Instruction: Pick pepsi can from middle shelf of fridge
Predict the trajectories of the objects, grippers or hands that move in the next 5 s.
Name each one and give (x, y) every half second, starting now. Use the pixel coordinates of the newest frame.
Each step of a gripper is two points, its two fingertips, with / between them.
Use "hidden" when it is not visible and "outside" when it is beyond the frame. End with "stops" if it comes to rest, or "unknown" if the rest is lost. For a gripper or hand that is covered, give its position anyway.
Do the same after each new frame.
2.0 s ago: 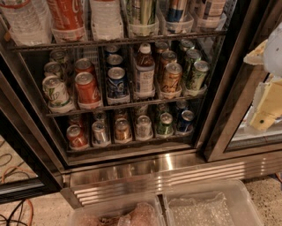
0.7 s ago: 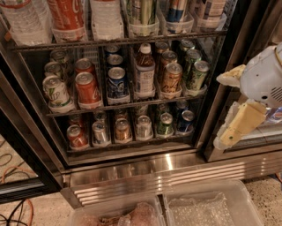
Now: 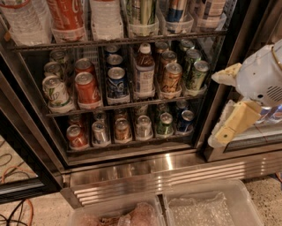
robot gripper with yellow fingers: (211, 143)/(212, 77) (179, 151)/(187, 89) (156, 154)/(171, 95) (141, 155)/(161, 99) (129, 157)/(152, 104) (111, 155)/(146, 110) (94, 152)/(138, 110) (80, 146)/(129, 102) (72, 141)/(124, 99) (68, 138)/(121, 100) (67, 137)/(123, 103)

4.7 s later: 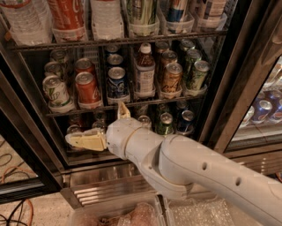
robot gripper with yellow fingers: (66, 138)/(120, 102) (68, 136)/(124, 103) (72, 133)/(129, 102) (76, 129)/(132, 101) (77, 126)/(132, 100) (80, 122)/(133, 99) (87, 114)/(132, 94) (91, 108)/(132, 90) (93, 107)/(134, 89) (96, 103)/(132, 89) (98, 99)/(131, 87)

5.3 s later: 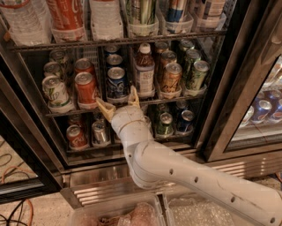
robot gripper with yellow fingers: (97, 98)/(133, 86) (96, 95)/(131, 83) (95, 92)/(129, 80) (95, 89)/(128, 78) (97, 88)/(128, 78) (99, 87)/(129, 79) (102, 87)/(126, 79) (104, 86)/(128, 79) (104, 86)/(128, 79) (104, 84)/(129, 76) (105, 83)/(131, 74)

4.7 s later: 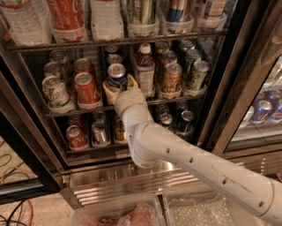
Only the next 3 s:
blue pepsi can: (118, 80) (121, 80) (127, 83) (135, 88) (137, 92) (136, 96) (135, 98)
blue pepsi can: (115, 70) (115, 71) (116, 73) (117, 76) (117, 79) (118, 81) (117, 83)
robot gripper with yellow fingers: (104, 83)/(129, 75) (106, 84)/(133, 74) (111, 88)/(140, 76) (118, 95)/(148, 82) (120, 100)/(151, 87) (120, 104)/(151, 90) (119, 107)/(149, 92)

